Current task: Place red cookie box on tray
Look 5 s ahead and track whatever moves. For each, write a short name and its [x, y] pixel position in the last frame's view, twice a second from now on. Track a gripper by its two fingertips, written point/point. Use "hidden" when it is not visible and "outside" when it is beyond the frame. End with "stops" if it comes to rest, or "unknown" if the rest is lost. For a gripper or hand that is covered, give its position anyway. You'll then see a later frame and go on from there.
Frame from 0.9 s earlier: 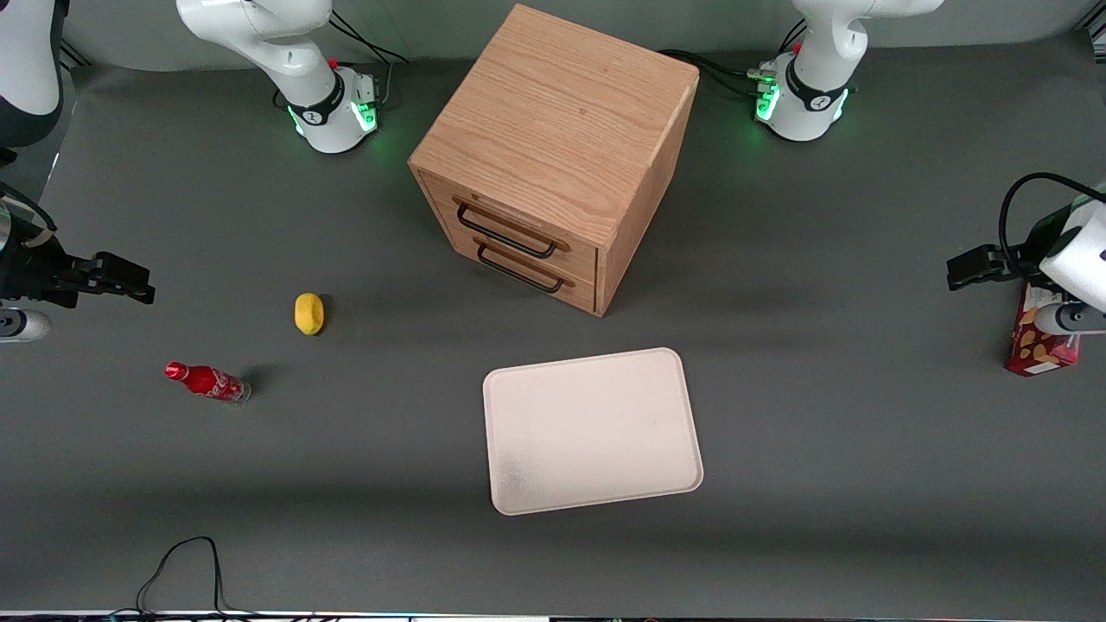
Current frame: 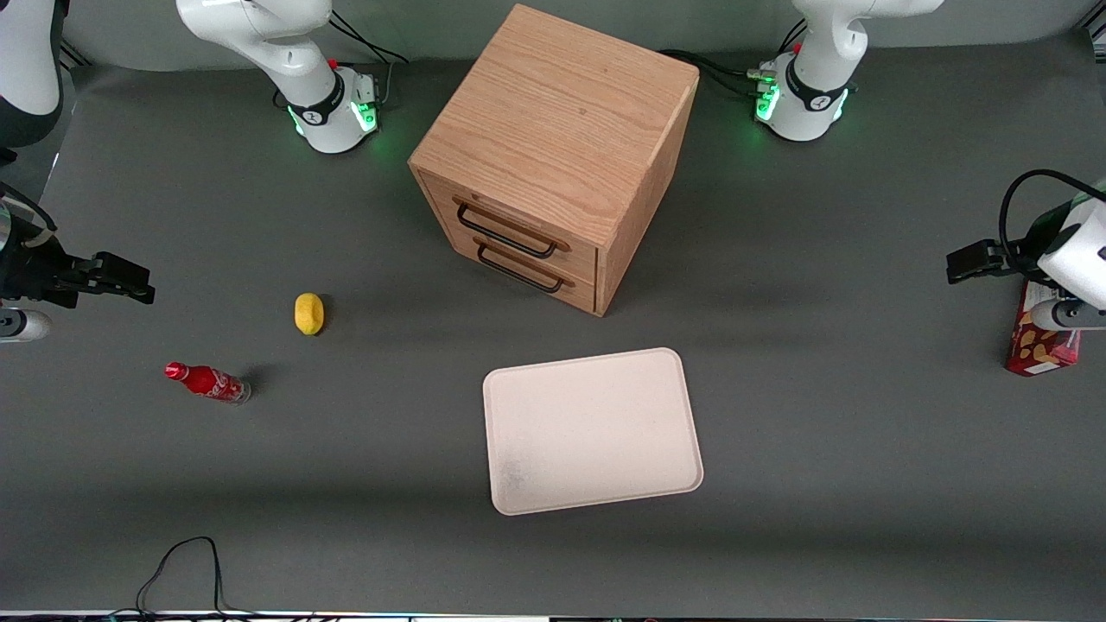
gripper: [951, 278]/[1025, 275] [1015, 263]/[1091, 270] outside outside outside outside [1040, 301]/[1086, 325] [1027, 305]/[1072, 329] [1032, 312]/[1060, 328] [1044, 320]/[1047, 322] [1091, 308]/[1095, 310]

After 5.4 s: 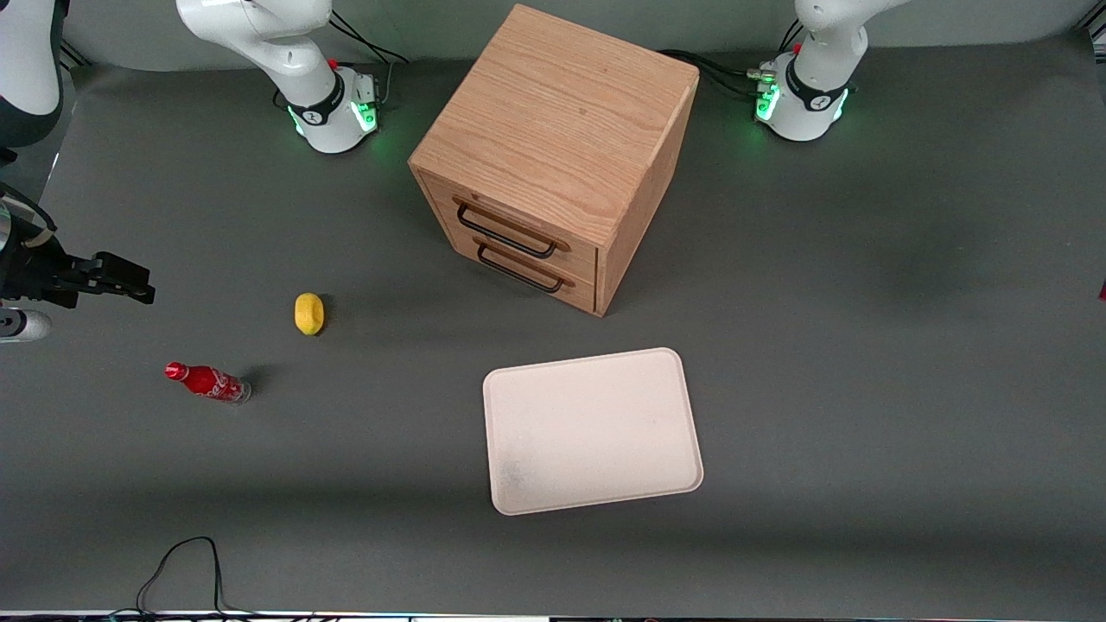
red cookie box: hidden [1103, 256] [965, 253] [768, 318] [675, 365] [663, 392] [667, 405] [668, 411] stops
gripper: outside outside [962, 261]/[967, 263] [764, 327]/[769, 328] [661, 373]/[665, 373] [667, 403]/[671, 403] [668, 410]/[671, 410] [668, 417]/[673, 415] [653, 422]/[694, 413] [699, 400]/[754, 397] [800, 342]/[864, 339]

